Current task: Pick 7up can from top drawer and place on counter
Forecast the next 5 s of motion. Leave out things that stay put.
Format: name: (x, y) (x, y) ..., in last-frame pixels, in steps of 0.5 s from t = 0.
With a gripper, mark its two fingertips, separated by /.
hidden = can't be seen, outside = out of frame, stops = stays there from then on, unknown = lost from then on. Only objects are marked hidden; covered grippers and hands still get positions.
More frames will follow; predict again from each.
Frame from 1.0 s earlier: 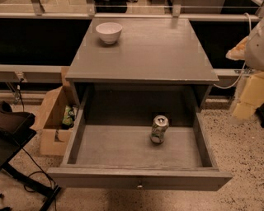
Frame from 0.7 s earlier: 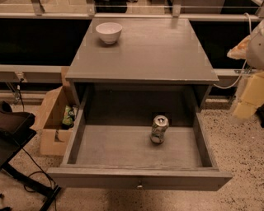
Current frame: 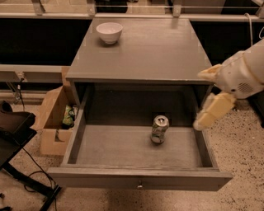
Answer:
silver and green 7up can: (159, 129) (159, 129) (159, 129) (159, 129) (158, 129) (154, 129) (156, 125) (186, 105) (223, 75) (210, 38) (187, 20)
robot gripper with yellow fingers: (197, 127)/(198, 75) (170, 129)/(176, 85) (158, 133)/(166, 94) (153, 139)/(163, 102) (148, 145)/(160, 110) (143, 138)/(153, 116) (146, 129)/(155, 114) (174, 107)/(182, 93) (210, 77)/(217, 61) (197, 37)/(203, 26) (175, 19)/(181, 11)

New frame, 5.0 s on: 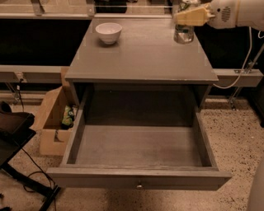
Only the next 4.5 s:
silver and green 7up can: (187, 20) (171, 33) (164, 53) (163, 53) stops
robot gripper with yellow fingers: (175, 19)/(181, 11) (160, 31)/(166, 23) (154, 51)/(160, 42) (153, 51)/(159, 42) (153, 51)/(159, 42) (150, 53)/(160, 40) (148, 55)/(161, 40) (154, 46)/(167, 29) (167, 26)/(182, 2) (189, 20)/(200, 0)

